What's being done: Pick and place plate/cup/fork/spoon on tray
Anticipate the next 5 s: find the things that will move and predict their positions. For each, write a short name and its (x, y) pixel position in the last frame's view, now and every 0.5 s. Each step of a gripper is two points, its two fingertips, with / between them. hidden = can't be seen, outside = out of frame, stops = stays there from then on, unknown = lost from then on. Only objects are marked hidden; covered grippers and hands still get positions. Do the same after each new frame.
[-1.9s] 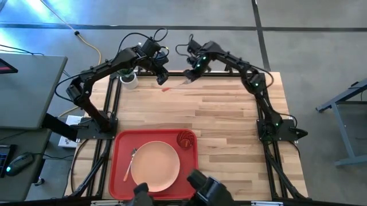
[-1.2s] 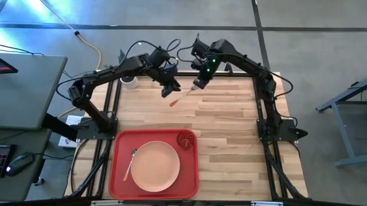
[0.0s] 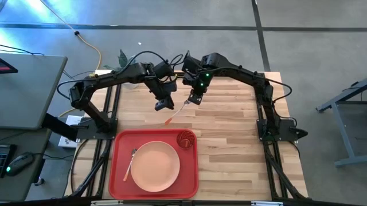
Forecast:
fork with orange handle: (177, 113) (177, 112) (175, 106) (173, 100) (162, 98) (146, 111) (135, 123) (132, 129) (134, 129) (135, 129) (137, 129)
robot's left gripper: (173, 107)/(173, 109) (172, 108)/(172, 110) (179, 102)/(179, 103) (179, 99)/(179, 99) (169, 93)/(169, 93) (151, 102)/(151, 102) (137, 122)/(137, 122) (135, 127)/(135, 127) (138, 127)/(138, 127) (139, 126)/(139, 126) (143, 124)/(143, 124)
robot's right gripper: (193, 100)/(193, 100) (192, 99)/(192, 99) (189, 95)/(189, 95) (189, 91)/(189, 91) (181, 87)/(182, 85) (181, 68)/(183, 65) (180, 68)/(181, 65) (163, 80)/(164, 76) (153, 93)/(153, 89) (150, 99)/(149, 95) (151, 97)/(150, 92)

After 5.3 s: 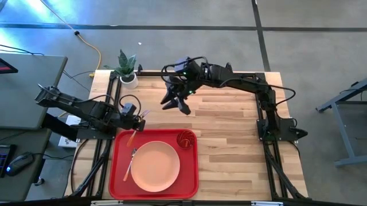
fork with orange handle: (138, 128) (139, 131) (139, 135) (134, 140) (128, 146) (130, 155) (131, 157) stops
robot's left gripper: (143, 124)/(143, 124) (150, 127)/(150, 127) (143, 131)/(143, 131) (136, 142)/(136, 142) (131, 147)/(131, 147) (135, 152)/(135, 152) (134, 152)/(134, 152) (132, 149)/(135, 150) (141, 138)/(144, 139) (149, 132)/(151, 134) (153, 127)/(155, 130)
robot's right gripper: (164, 108)/(162, 104) (167, 102)/(167, 101) (184, 78)/(184, 78) (214, 65)/(214, 64) (212, 72)/(212, 72) (210, 75)/(210, 75) (209, 75)/(209, 75) (209, 75)/(209, 75) (206, 71)/(206, 71) (204, 71)/(204, 71) (220, 59)/(220, 59)

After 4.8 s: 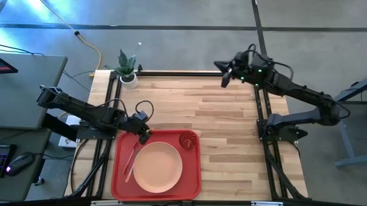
fork with orange handle: (130, 158) (130, 158) (130, 158) (130, 158) (130, 158) (130, 158) (127, 156) (125, 155) (122, 153) (124, 154) (127, 160)
robot's left gripper: (152, 130)/(153, 133) (151, 135)/(152, 137) (139, 139)/(140, 140) (134, 138)/(136, 140) (134, 138)/(137, 141) (132, 140)/(135, 142) (136, 146)/(136, 146) (132, 143)/(133, 144) (127, 145)/(131, 148) (123, 146)/(125, 148) (126, 161)/(126, 161)
robot's right gripper: (214, 63)/(214, 63) (219, 63)/(219, 63) (219, 66)/(219, 66) (219, 67)/(219, 67) (219, 67)/(219, 67) (219, 67)/(219, 67) (219, 67)/(219, 67) (218, 69)/(218, 69) (218, 69)/(218, 69) (218, 71)/(218, 71) (217, 74)/(217, 73)

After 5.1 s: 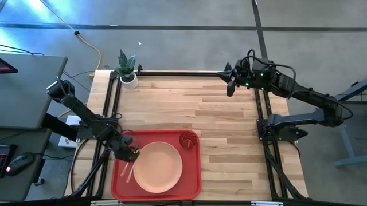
fork with orange handle: (128, 162) (129, 161) (130, 161) (130, 161) (130, 161) (130, 161) (130, 160) (130, 158) (131, 153) (137, 148) (152, 136)
red tray: (157, 165) (157, 165) (157, 165) (157, 165) (157, 165) (157, 165) (157, 164) (157, 163) (157, 157) (165, 151) (179, 138)
peach plate: (158, 167) (158, 167) (158, 167) (158, 167) (158, 167) (158, 167) (158, 167) (158, 165) (158, 160) (165, 152) (180, 139)
red translucent cup: (188, 140) (188, 140) (188, 140) (188, 140) (188, 140) (188, 140) (188, 140) (188, 139) (188, 134) (193, 125) (205, 112)
spoon with orange handle: (133, 167) (133, 167) (133, 167) (133, 167) (133, 167) (133, 167) (133, 166) (133, 164) (134, 159) (140, 153) (156, 140)
robot's left gripper: (128, 162)/(129, 162) (132, 148)/(132, 148) (140, 137)/(143, 138) (145, 132)/(147, 134) (155, 129)/(156, 130) (155, 132)/(156, 134) (155, 131)/(156, 133) (157, 129)/(157, 132) (158, 125)/(159, 127) stops
robot's right gripper: (217, 74)/(217, 73) (217, 83)/(217, 83) (208, 100)/(210, 99) (210, 112)/(212, 111) (208, 122)/(209, 120) (200, 129)/(202, 127) (196, 137)/(197, 136) (195, 136)/(196, 135) (196, 130)/(197, 130) (199, 122)/(200, 121) (213, 110)/(214, 110)

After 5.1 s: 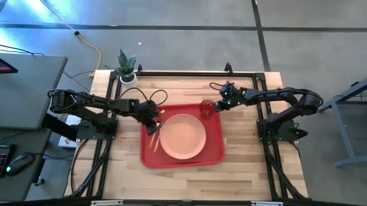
fork with orange handle: (155, 133) (158, 129) (161, 126) (163, 122) stops
red tray: (182, 136) (185, 133) (187, 130) (189, 128) stops
peach plate: (183, 136) (186, 134) (188, 131) stops
red translucent cup: (207, 109) (208, 107) (209, 104) stops
spoon with orange handle: (159, 137) (162, 134) (165, 131) (167, 128) stops
robot's left gripper: (156, 126)/(157, 128) (156, 122)/(157, 124) (158, 117)/(160, 118) (177, 88)/(177, 88) (173, 79)/(173, 79) (162, 90)/(162, 90) (153, 90)/(153, 90) (152, 95)/(152, 95) (146, 100)/(146, 100) (144, 105)/(144, 105) (144, 112)/(144, 112)
robot's right gripper: (216, 108)/(216, 108) (226, 102)/(226, 102) (221, 94)/(222, 94) (210, 81)/(210, 81) (219, 95)/(219, 95) (232, 101)/(232, 101) (238, 112)/(238, 112) (238, 115)/(238, 115) (237, 118)/(237, 118) stops

